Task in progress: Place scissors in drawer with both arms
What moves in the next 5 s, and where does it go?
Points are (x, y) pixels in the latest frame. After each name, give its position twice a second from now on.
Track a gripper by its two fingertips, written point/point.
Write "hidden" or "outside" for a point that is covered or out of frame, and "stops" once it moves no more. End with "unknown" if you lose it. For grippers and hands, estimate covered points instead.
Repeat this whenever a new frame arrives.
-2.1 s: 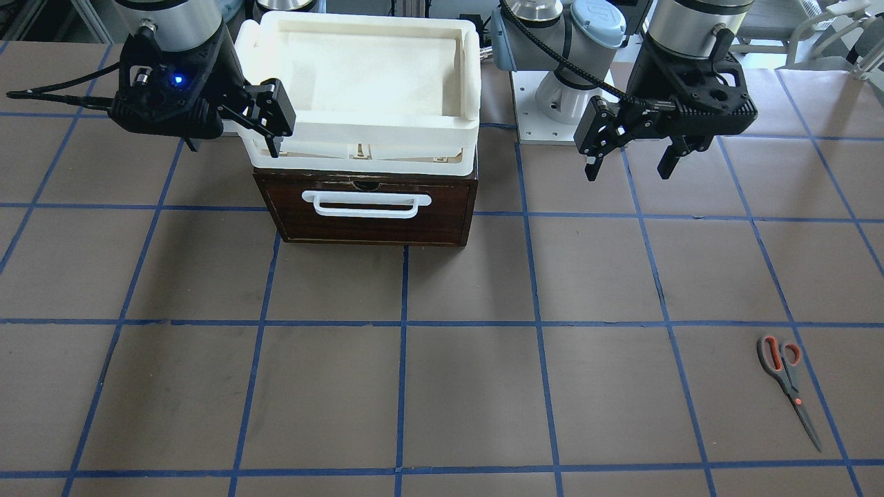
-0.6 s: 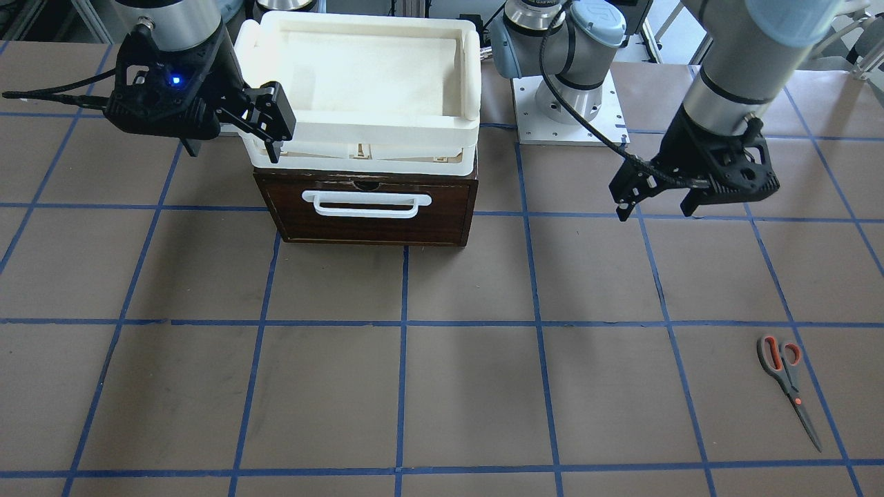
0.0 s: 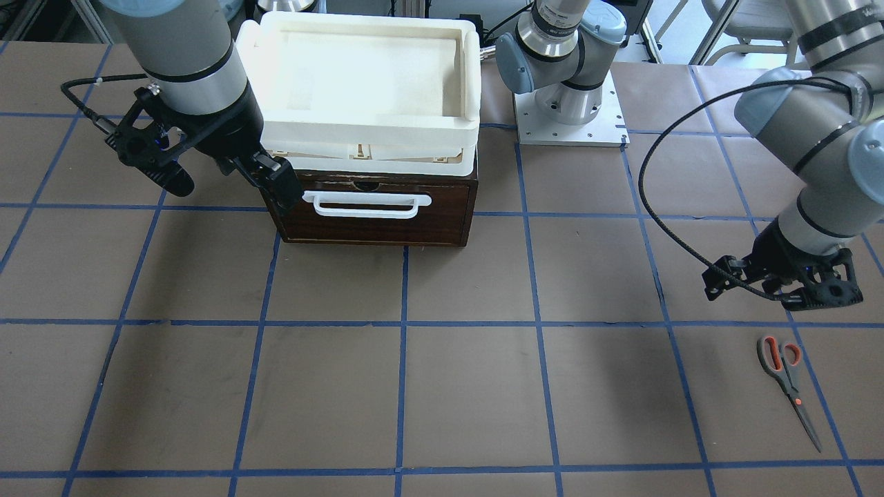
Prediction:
scissors with orange and grey handles: (789, 382) (789, 382) (789, 382) (789, 382) (789, 382) (789, 382) (791, 382) (791, 382) (793, 370) (797, 345) (801, 321)
robot's left gripper: (761, 292)/(709, 297) (820, 354)/(766, 357) (834, 391)/(785, 395) (817, 396)/(774, 402) (806, 386)/(765, 392) (814, 378)/(778, 383) (807, 383)/(773, 388) (803, 386)/(774, 390) (796, 387)/(781, 389) (804, 386)/(788, 388) (815, 341)/(797, 340)
robot's right gripper: (287, 210)/(238, 172) (340, 236)/(309, 186) (358, 254)/(343, 200) (376, 259)/(367, 205) (379, 257)/(372, 204) (377, 254)/(371, 202) (375, 252)/(369, 200) (376, 254)/(370, 202) (376, 256)/(370, 205) stops

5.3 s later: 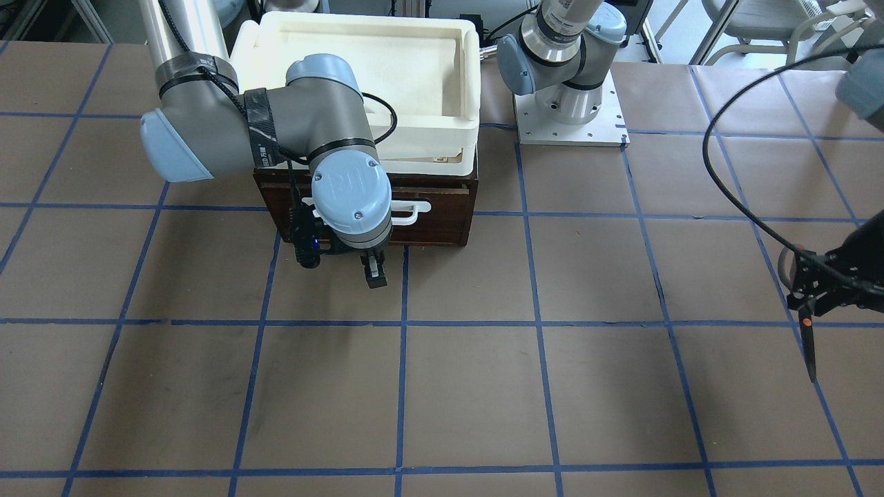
scissors with orange and grey handles: (802, 308) (794, 279) (709, 258) (649, 242) (613, 231) (604, 228) (600, 226) (574, 222) (535, 217) (493, 214) (432, 227)
wooden drawer with white handle: (367, 207) (367, 212) (366, 216) (366, 221) (365, 227) (364, 233) (362, 239) stops
robot's left gripper: (811, 313)/(790, 307) (814, 284)/(793, 268) (724, 262)/(713, 243) (608, 243)/(606, 224) (592, 238)/(591, 219) (590, 236)/(589, 217) (589, 233)/(588, 215) (586, 234)/(585, 216) (543, 226)/(543, 208) (481, 220)/(481, 202) (415, 225)/(416, 207)
robot's right gripper: (376, 268)/(367, 218) (379, 281)/(367, 232) (383, 300)/(368, 251) (383, 321)/(367, 271) (380, 333)/(361, 283) (378, 347)/(358, 297) (380, 360)/(359, 308) (382, 365)/(360, 314) (379, 356)/(356, 303) (338, 325)/(302, 277) (261, 297)/(197, 272)

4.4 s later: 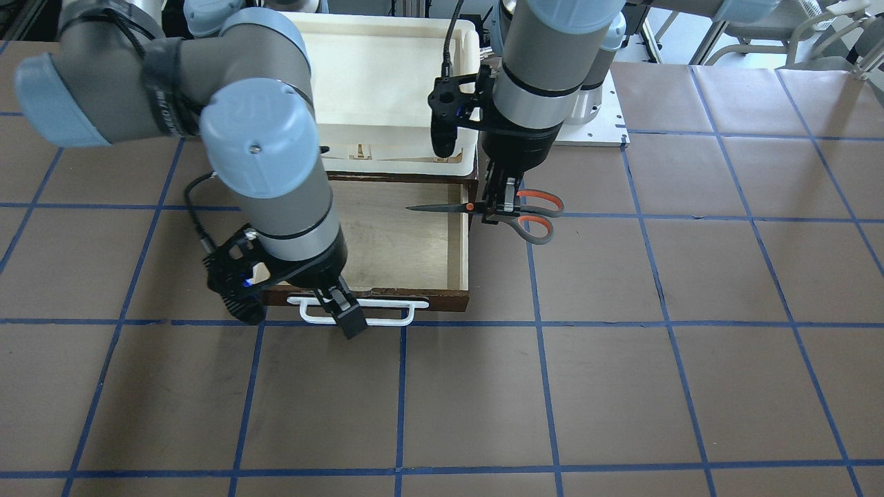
scissors with orange and grey handles: (501, 213) (441, 225) (396, 234) (382, 234) (376, 232) (376, 233) (377, 237) stops
robot's left gripper: (489, 220)/(489, 202) (425, 221)/(426, 204) (382, 243)/(384, 226) (369, 242)/(371, 225) (367, 237)/(369, 221) (364, 231)/(366, 213) (360, 239)/(367, 193) (380, 248)/(383, 197) (468, 275)/(447, 220) (558, 249)/(495, 213) (612, 197)/(537, 195)
robot's right gripper: (349, 327)/(316, 278) (267, 303)/(207, 274) (246, 249)/(172, 235) (255, 224)/(176, 220) (246, 220)/(164, 221) (243, 210)/(160, 209) (258, 210)/(179, 212) stops

